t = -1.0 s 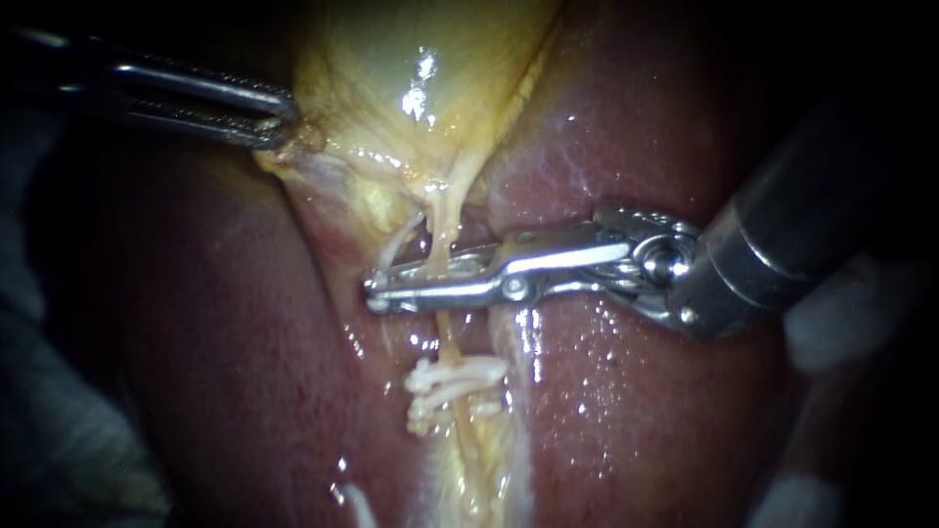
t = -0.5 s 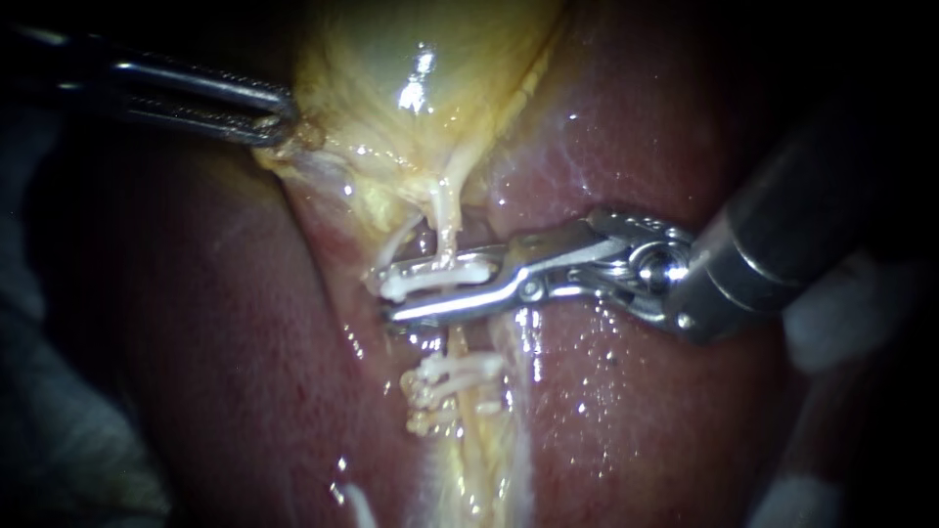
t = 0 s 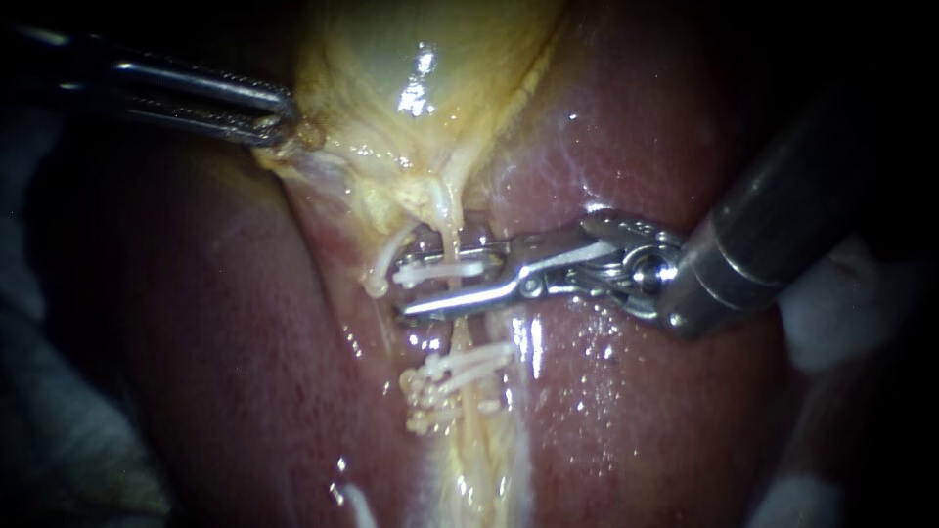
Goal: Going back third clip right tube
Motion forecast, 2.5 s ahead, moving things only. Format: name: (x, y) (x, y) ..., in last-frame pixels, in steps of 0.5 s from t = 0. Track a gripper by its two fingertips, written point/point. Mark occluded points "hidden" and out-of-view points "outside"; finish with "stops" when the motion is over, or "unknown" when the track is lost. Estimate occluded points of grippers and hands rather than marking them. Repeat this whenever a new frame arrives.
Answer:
right gripper: (393, 264)/(399, 312) (399, 263)/(402, 311) (468, 243)/(470, 308) (532, 228)/(534, 309) (574, 230)/(580, 326) (588, 235)/(591, 336)

